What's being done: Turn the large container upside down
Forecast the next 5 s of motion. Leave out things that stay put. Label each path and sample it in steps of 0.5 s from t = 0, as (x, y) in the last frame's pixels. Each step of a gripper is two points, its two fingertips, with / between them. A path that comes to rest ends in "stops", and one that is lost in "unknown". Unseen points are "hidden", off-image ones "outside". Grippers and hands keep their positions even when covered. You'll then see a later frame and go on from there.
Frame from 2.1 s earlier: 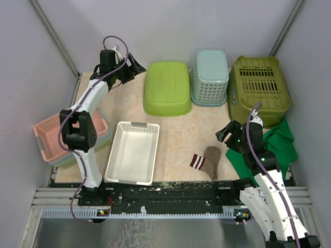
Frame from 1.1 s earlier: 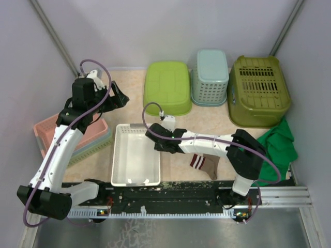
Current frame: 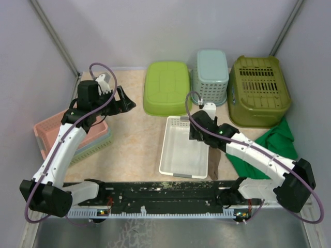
white perforated basket: (185, 147) (185, 147) (185, 144) (166, 135) (143, 138) (154, 148) (163, 150) (165, 149) (155, 144) (151, 147) (149, 149)
brown sock with striped cuff: (207, 162) (207, 162) (206, 159) (202, 158) stops
robot's left gripper: (121, 108)/(135, 104) (113, 104)/(129, 100) (110, 105)/(127, 101) (110, 94)/(127, 90) (102, 85)/(118, 80) (106, 89)/(122, 84) (113, 86)/(129, 82) (129, 90)/(146, 88) (130, 96)/(146, 93) (125, 103)/(142, 100) (119, 120)/(136, 118)
robot's right gripper: (192, 133)/(205, 133) (162, 133)/(175, 134) (162, 139)/(163, 139) (155, 124)/(155, 124) (138, 127)/(138, 127) (156, 133)/(156, 134) (172, 135)/(172, 135) (177, 137)/(177, 137) (172, 133)/(172, 133) (172, 140)/(176, 144) (187, 138)/(197, 141)

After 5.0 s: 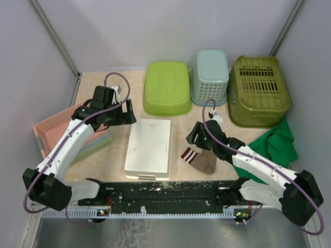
white perforated basket: (148, 149) (148, 149) (169, 146) (199, 142) stops
pink perforated basket: (71, 131) (71, 131) (71, 131) (71, 131) (71, 131) (75, 130) (79, 129) (89, 111) (97, 88) (124, 75) (158, 107)
blue perforated basket: (74, 136) (74, 136) (74, 136) (74, 136) (74, 136) (79, 135) (83, 134) (95, 120) (105, 107) stops
pale green perforated basket: (78, 140) (78, 140) (78, 140) (78, 140) (78, 140) (82, 139) (86, 137) (96, 124) (105, 112) stops
brown sock with striped cuff: (201, 158) (201, 158) (206, 158) (227, 158) (228, 158) stops
robot's left gripper: (119, 122)/(136, 120) (124, 146)/(140, 144) (149, 147)/(163, 144) (176, 125)/(189, 125) (113, 99)/(130, 95) (91, 116)/(108, 108) (111, 121)/(120, 118) (132, 114)/(132, 114) (123, 95)/(123, 95) (135, 87)/(135, 87) (148, 120)/(148, 120)
robot's right gripper: (188, 137)/(198, 141) (181, 153)/(192, 154) (203, 123)/(215, 127) (214, 125)/(227, 129) (182, 127)/(194, 128) (162, 140)/(173, 139) (166, 132)/(177, 132) (177, 129)/(188, 129) (178, 128)/(189, 129) (196, 117)/(208, 119) (219, 107)/(233, 111)

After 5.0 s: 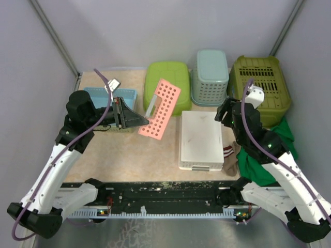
pink perforated basket: (160, 109) (161, 123) (160, 130) (157, 129) (154, 128) (154, 128) (154, 129) (152, 133) (147, 137) (142, 141) (140, 144)
blue perforated basket: (105, 107) (105, 107) (105, 107) (105, 107) (104, 106) (103, 106) (103, 106) (99, 106) (95, 105) stops
pale green perforated basket: (105, 112) (105, 112) (105, 112) (104, 112) (104, 112) (103, 112) (103, 111) (100, 110) (97, 110) stops
robot's left gripper: (149, 121)/(149, 121) (151, 133)/(151, 133) (150, 145)/(150, 145) (149, 151)/(149, 151) (150, 152)/(150, 152) (149, 151)/(149, 151) (149, 152)/(149, 152) (145, 142)/(149, 150) (126, 117)/(141, 121) (98, 107)/(114, 98) (85, 99)/(98, 88)
robot's right gripper: (219, 107)/(233, 111) (207, 110)/(221, 112) (187, 104)/(198, 103) (170, 98)/(183, 98) (160, 106)/(173, 102) (159, 105)/(172, 101) (156, 116)/(166, 111) (167, 122)/(168, 122) (171, 133)/(172, 133) (156, 134)/(168, 133) (121, 134)/(133, 134)

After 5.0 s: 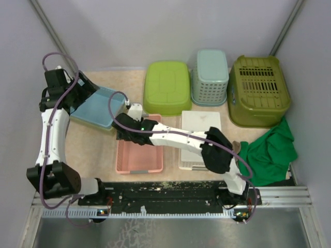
white perforated basket: (201, 141) (201, 141) (201, 141) (201, 141) (201, 141) (201, 141) (201, 141) (201, 141) (201, 141) (207, 143) (211, 145)
pink perforated basket: (140, 144) (139, 144) (136, 145) (130, 139) (138, 147) (144, 150) (146, 156) (146, 156) (146, 156) (152, 153) (159, 148)
brown sock with striped cuff: (230, 158) (230, 158) (230, 158) hidden hidden (230, 158) (230, 158) (230, 158) (230, 158) (235, 158) (239, 159)
robot's left gripper: (85, 99)/(98, 87) (80, 88)/(93, 76) (86, 81)/(97, 70) (83, 75)/(95, 64) (85, 76)/(97, 66) (92, 79)/(104, 70) (111, 98)/(127, 93) (109, 146)/(127, 142) (120, 162)/(134, 157) (131, 153)/(144, 149) (143, 144)/(155, 140)
robot's right gripper: (120, 134)/(132, 134) (122, 141)/(123, 141) (121, 138)/(121, 138) (126, 126)/(126, 126) (142, 129)/(142, 132) (154, 132)/(162, 138) (174, 131)/(185, 134) (186, 127)/(198, 127) (181, 132)/(189, 131) (193, 139)/(198, 138) (195, 136)/(206, 136)

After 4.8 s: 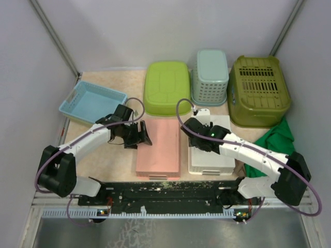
white perforated basket: (211, 145) (211, 145) (211, 145) (216, 145) (220, 146) stops
pink perforated basket: (158, 149) (161, 147) (162, 147) (171, 147) (176, 147) stops
blue perforated basket: (94, 105) (94, 105) (94, 105) (94, 105) (94, 105) (95, 106) (100, 111) (115, 128) (116, 129) (112, 131) (106, 134)
pale green perforated basket: (96, 110) (96, 110) (96, 110) (96, 110) (96, 110) (97, 110) (102, 115) (116, 132) (117, 133) (113, 134) (109, 136)
brown sock with striped cuff: (239, 159) (239, 159) (239, 159) (243, 159) (246, 159) stops
robot's left gripper: (139, 148)/(152, 144) (142, 135)/(156, 131) (137, 151)/(151, 149) (150, 148)/(162, 145) (151, 134)/(165, 133) (111, 103)/(126, 99) (115, 105)/(127, 102) (127, 150)/(140, 145) (123, 116)/(136, 109) (130, 118)/(133, 117) (126, 128)/(126, 128)
robot's right gripper: (194, 139)/(205, 139) (199, 132)/(210, 132) (202, 132)/(214, 133) (202, 131)/(214, 133) (204, 131)/(216, 132) (195, 125)/(207, 127) (189, 124)/(201, 125) (188, 122)/(200, 123) stops

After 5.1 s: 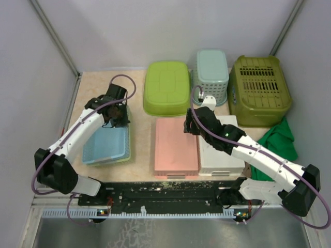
blue perforated basket: (106, 134) (116, 103) (106, 82) (103, 68) (96, 68) (101, 68) (111, 69) (128, 74) (131, 92) (130, 92) (126, 93)
pale green perforated basket: (109, 136) (127, 132) (127, 132) (127, 132) (127, 134) (121, 147) (119, 151) stops
robot's left gripper: (127, 126)/(127, 126) (129, 98)/(129, 98) (111, 72)/(111, 72) (103, 59)/(103, 59) (95, 60)/(95, 60) (98, 60)/(98, 60) (110, 63)/(110, 63) (123, 65)/(123, 65) (126, 80)/(126, 80) (124, 81)/(124, 81) (115, 83)/(115, 83)
robot's right gripper: (185, 123)/(197, 123) (184, 122)/(195, 122) (157, 115)/(167, 114) (140, 106)/(149, 105) (133, 103)/(140, 104) (128, 120)/(135, 120) (150, 115)/(158, 115) (178, 110)/(187, 110) (181, 112)/(191, 113) (179, 113)/(189, 113) (183, 110)/(193, 112)

